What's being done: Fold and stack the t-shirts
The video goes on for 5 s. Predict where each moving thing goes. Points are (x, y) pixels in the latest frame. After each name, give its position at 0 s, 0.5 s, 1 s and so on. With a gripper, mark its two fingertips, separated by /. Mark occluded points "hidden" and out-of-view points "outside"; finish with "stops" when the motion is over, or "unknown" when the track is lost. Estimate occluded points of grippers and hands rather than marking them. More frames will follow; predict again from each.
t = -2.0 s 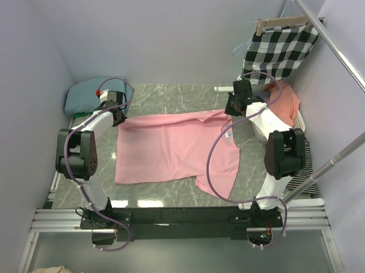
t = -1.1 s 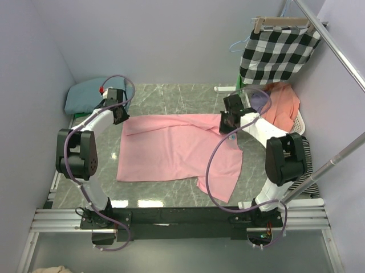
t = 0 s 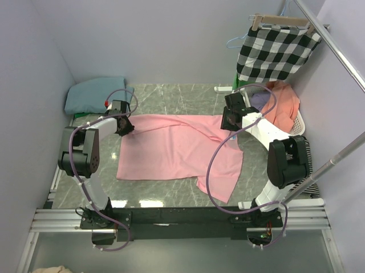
robot's left gripper: (128, 133)/(131, 131) (128, 129)/(129, 129) (124, 123)/(124, 123) (122, 124)/(122, 124) (122, 124)/(122, 124) (122, 124)/(122, 124) (119, 122)/(119, 122) (114, 128)/(121, 124) (115, 122)/(125, 116) (132, 126)/(140, 122) (130, 128)/(137, 125)
robot's right gripper: (224, 128)/(230, 129) (221, 128)/(227, 130) (211, 137)/(218, 138) (210, 139)/(216, 141) (205, 132)/(212, 134) (211, 133)/(211, 133) (216, 125)/(216, 125) (212, 130)/(223, 132) (214, 124)/(226, 126) (216, 122)/(227, 125) (229, 124)/(240, 128)

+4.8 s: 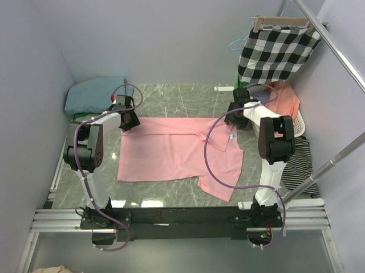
pink t-shirt: (182, 152) (182, 152) (182, 152) (182, 152) (182, 152) (182, 152) (182, 151) (182, 149) (181, 143) (181, 140) (181, 140)
robot's left gripper: (130, 129)/(138, 125) (129, 127)/(138, 123) (127, 153)/(144, 145) (125, 179)/(141, 167) (119, 190)/(134, 177) (121, 182)/(126, 177) (126, 178)/(126, 178) (125, 168)/(125, 168) (123, 165)/(123, 165) (124, 152)/(124, 152) (118, 145)/(130, 136)
robot's right gripper: (228, 124)/(239, 128) (226, 116)/(238, 120) (219, 154)/(233, 159) (215, 181)/(230, 187) (219, 188)/(234, 196) (221, 190)/(230, 194) (225, 190)/(225, 190) (226, 175)/(226, 175) (235, 157)/(235, 157) (234, 146)/(234, 146) (230, 138)/(230, 138)

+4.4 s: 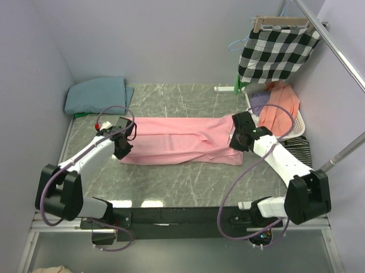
robot's left gripper: (124, 154)/(124, 154) (120, 145)/(129, 139) (116, 139)/(130, 130) (126, 140)/(142, 131) (127, 141)/(144, 132) (127, 141)/(144, 132) (127, 141)/(143, 133) (127, 143)/(143, 134) (127, 145)/(144, 137) (128, 145)/(144, 138) (134, 124)/(150, 117)
robot's right gripper: (235, 147)/(235, 147) (230, 140)/(230, 140) (224, 122)/(234, 124) (205, 148)/(214, 150) (202, 146)/(210, 149) (201, 150)/(208, 153) (205, 150)/(210, 152) (209, 150)/(209, 150) (207, 132)/(209, 133) (211, 130)/(223, 131) (216, 130)/(228, 133)

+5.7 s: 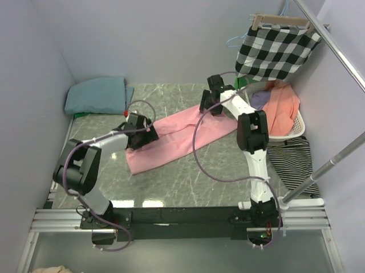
pink t-shirt: (179, 136) (177, 147) (175, 149) (175, 149) (175, 147) (166, 140) (162, 138) (162, 143) stops
robot's left gripper: (142, 148)/(158, 140) (149, 170)/(165, 163) (161, 119)/(179, 115) (193, 116)/(205, 115) (191, 114)/(204, 114) (160, 104)/(174, 100) (170, 104)/(182, 102) (164, 117)/(177, 113) (166, 112)/(179, 110) (165, 124)/(179, 121) (147, 119)/(164, 114)
robot's right gripper: (201, 112)/(212, 115) (190, 111)/(201, 114) (206, 96)/(222, 98) (215, 133)/(231, 136) (202, 141)/(217, 143) (195, 143)/(211, 143) (195, 144)/(211, 144) (196, 144)/(212, 144) (196, 145)/(212, 145) (196, 145)/(212, 145) (193, 143)/(208, 142)

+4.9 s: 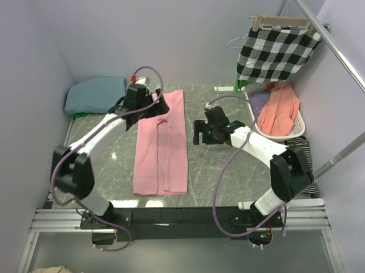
pink t-shirt: (161, 144) (161, 144) (161, 144) (161, 144) (161, 144) (161, 144) (162, 144) (162, 141) (162, 132) (163, 131) (163, 134)
robot's left gripper: (151, 113)/(169, 109) (135, 173)/(153, 165) (128, 194)/(145, 182) (129, 195)/(146, 182) (133, 193)/(147, 181) (140, 188)/(143, 185) (141, 189)/(143, 188) (144, 178)/(147, 176) (143, 161)/(146, 159) (138, 142)/(142, 139) (143, 161)/(158, 154)
robot's right gripper: (194, 142)/(210, 142) (192, 170)/(204, 170) (188, 181)/(200, 180) (185, 181)/(195, 181) (184, 186)/(192, 186) (181, 187)/(184, 187) (186, 183)/(186, 183) (185, 177)/(185, 177) (185, 148)/(185, 148) (181, 140)/(181, 140) (183, 146)/(183, 146)

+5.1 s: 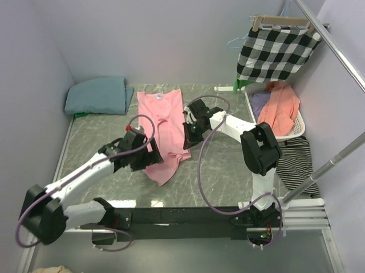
pink t-shirt: (163, 135) (163, 135) (163, 135) (163, 140) (163, 147) (163, 147) (163, 147) (163, 146) (162, 139) (162, 133) (162, 130)
robot's left gripper: (146, 167)/(162, 161) (142, 189)/(159, 180) (151, 178)/(151, 178) (147, 176)/(148, 176) (136, 193)/(152, 185) (136, 201)/(149, 194) (141, 198)/(146, 195) (143, 196)/(143, 196) (146, 179)/(146, 179) (141, 161)/(141, 161) (142, 141)/(142, 141)
robot's right gripper: (185, 148)/(185, 148) (188, 151)/(188, 151) (187, 153)/(187, 153) (185, 172)/(185, 172) (187, 193)/(194, 192) (186, 187)/(193, 185) (185, 188)/(193, 188) (188, 189)/(188, 189) (182, 173)/(182, 173) (183, 153)/(183, 153) (179, 136)/(179, 136)

